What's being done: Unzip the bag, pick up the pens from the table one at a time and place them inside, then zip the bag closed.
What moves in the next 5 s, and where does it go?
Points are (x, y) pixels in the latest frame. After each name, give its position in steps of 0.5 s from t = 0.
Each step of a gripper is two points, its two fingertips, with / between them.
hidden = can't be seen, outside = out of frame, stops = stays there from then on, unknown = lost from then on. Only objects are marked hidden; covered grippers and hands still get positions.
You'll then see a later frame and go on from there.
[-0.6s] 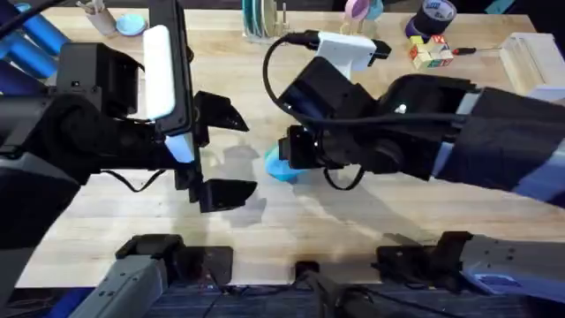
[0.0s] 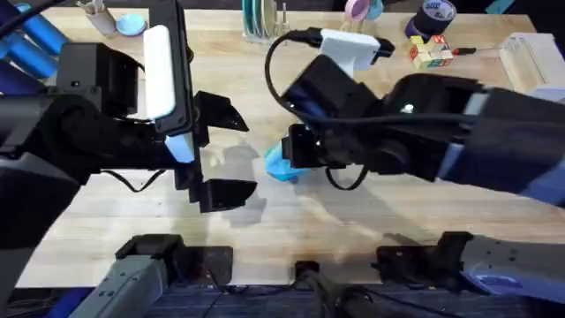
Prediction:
robot's right gripper: (296, 150)/(296, 150) (299, 135)/(299, 135) (300, 135)/(300, 135) (297, 163)/(333, 157) (293, 176)/(339, 164) (285, 176)/(331, 164) (272, 164)/(315, 154) (278, 156)/(308, 148) (290, 152)/(297, 150) (294, 150)/(294, 149) (290, 140)/(290, 140)

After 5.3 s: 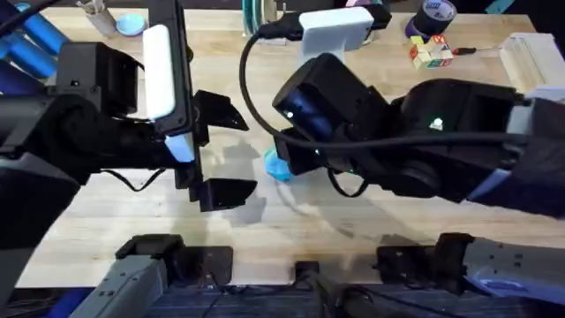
robot's left gripper: (249, 130)/(257, 180) (250, 138)/(258, 186) (262, 138)/(268, 176) (275, 134)/(278, 172) (286, 142)/(286, 165) (285, 152)/(285, 152) (286, 152)/(286, 152) (286, 152)/(286, 152) (286, 152)/(286, 153) (286, 152)/(286, 153) (286, 137)/(286, 169)
robot's right gripper: (290, 140)/(290, 140) (292, 141)/(292, 141) (292, 141)/(292, 141) (292, 141)/(292, 141) (290, 139)/(290, 139) (291, 139)/(291, 139) (325, 120)/(325, 120) (362, 99)/(362, 99) (372, 100)/(372, 100) (363, 78)/(404, 85) (377, 76)/(422, 82)

